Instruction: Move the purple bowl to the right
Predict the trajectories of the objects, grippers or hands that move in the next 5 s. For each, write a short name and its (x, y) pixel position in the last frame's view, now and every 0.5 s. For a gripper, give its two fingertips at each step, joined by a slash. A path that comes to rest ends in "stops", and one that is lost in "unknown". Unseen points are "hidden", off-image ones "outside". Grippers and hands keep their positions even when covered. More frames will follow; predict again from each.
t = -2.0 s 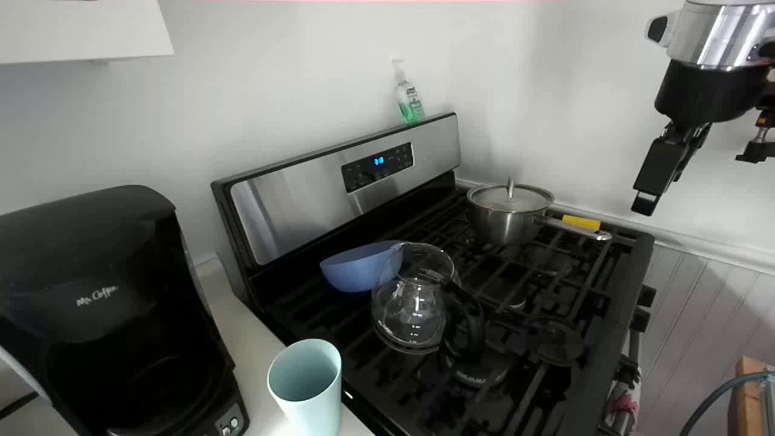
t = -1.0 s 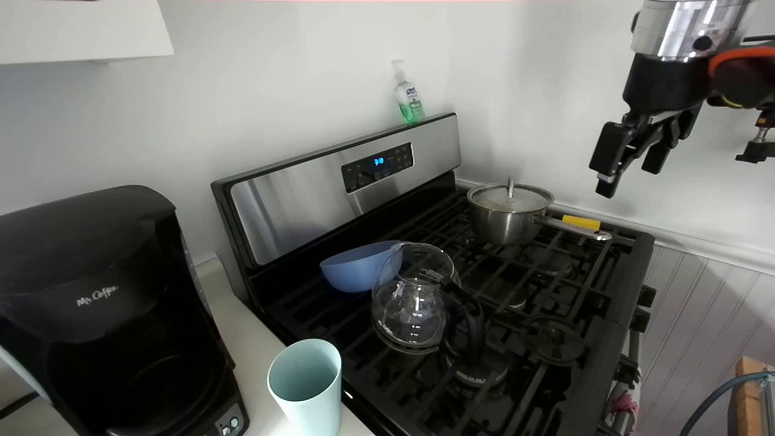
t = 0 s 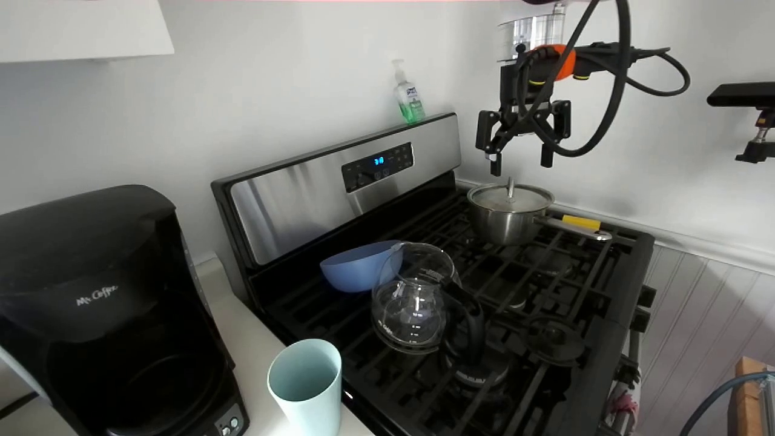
gripper: (545, 166)/(498, 175) (498, 182)/(455, 185) (464, 201)/(422, 206) (443, 213)/(402, 215) (405, 241)/(365, 242) (389, 253)/(350, 253) (393, 253)/(355, 256) (411, 250)/(393, 254) (409, 250)/(407, 251) (403, 241)/(401, 242) (407, 246)/(400, 248)

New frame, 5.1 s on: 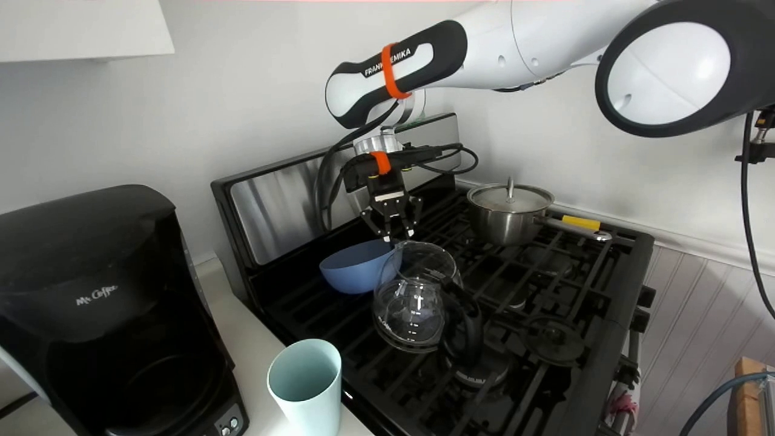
purple-blue bowl: (361, 266) (361, 266) (362, 265) (361, 258) (360, 250) (375, 232) (389, 216) (394, 214) (405, 219) (422, 226) (424, 231)
gripper: (410, 249)/(397, 253) (413, 255)/(398, 259) (404, 253)/(402, 254) (404, 253)/(402, 253) (402, 242)/(400, 243) (421, 218)/(419, 218) (428, 213)/(426, 213) (434, 219)/(432, 219) (441, 224)/(439, 223) (462, 233)/(460, 233) (460, 239)/(458, 239)

